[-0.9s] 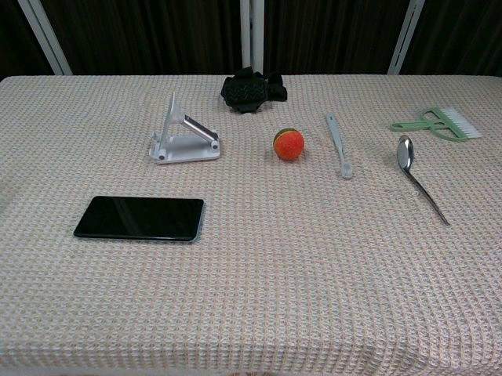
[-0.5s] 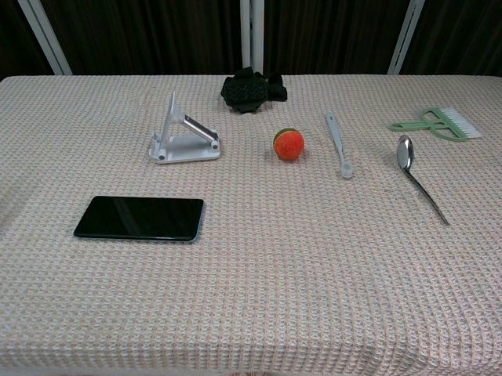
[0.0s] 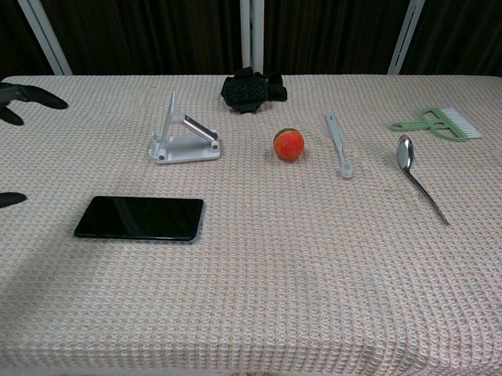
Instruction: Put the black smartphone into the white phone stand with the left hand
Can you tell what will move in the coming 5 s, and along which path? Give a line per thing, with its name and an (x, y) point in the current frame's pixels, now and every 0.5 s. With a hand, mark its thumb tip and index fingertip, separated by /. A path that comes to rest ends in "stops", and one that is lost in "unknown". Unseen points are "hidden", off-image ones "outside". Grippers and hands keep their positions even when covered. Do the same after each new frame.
black smartphone: (140, 219) (140, 219) (140, 219) (139, 218) (139, 214) (138, 199) (111, 150) (54, 53) (109, 65) (162, 78) (171, 83)
left robot hand: (26, 197)/(67, 106) (117, 226)/(155, 154) (157, 243)/(190, 180) (157, 245)/(185, 188) (154, 240)/(176, 192) (151, 223)/(169, 172) (126, 157)/(133, 116) (70, 37)/(49, 8) (123, 64)/(110, 25) (175, 86)/(167, 41) (185, 90)/(178, 49)

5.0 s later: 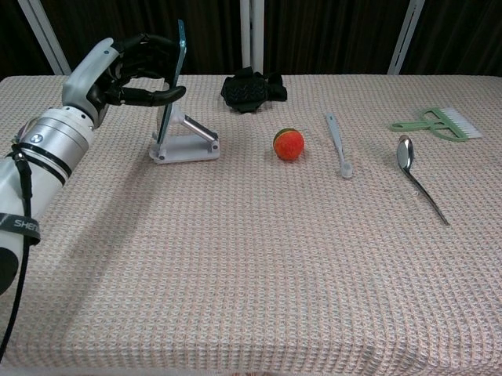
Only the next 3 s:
black smartphone: (171, 83) (172, 96) (169, 99) stops
left robot hand: (185, 90)/(178, 49) (186, 99)/(180, 60) (183, 102)/(177, 65) (183, 105)/(177, 69) (185, 111)/(167, 57) (177, 117)/(157, 46) (58, 127)/(46, 40)

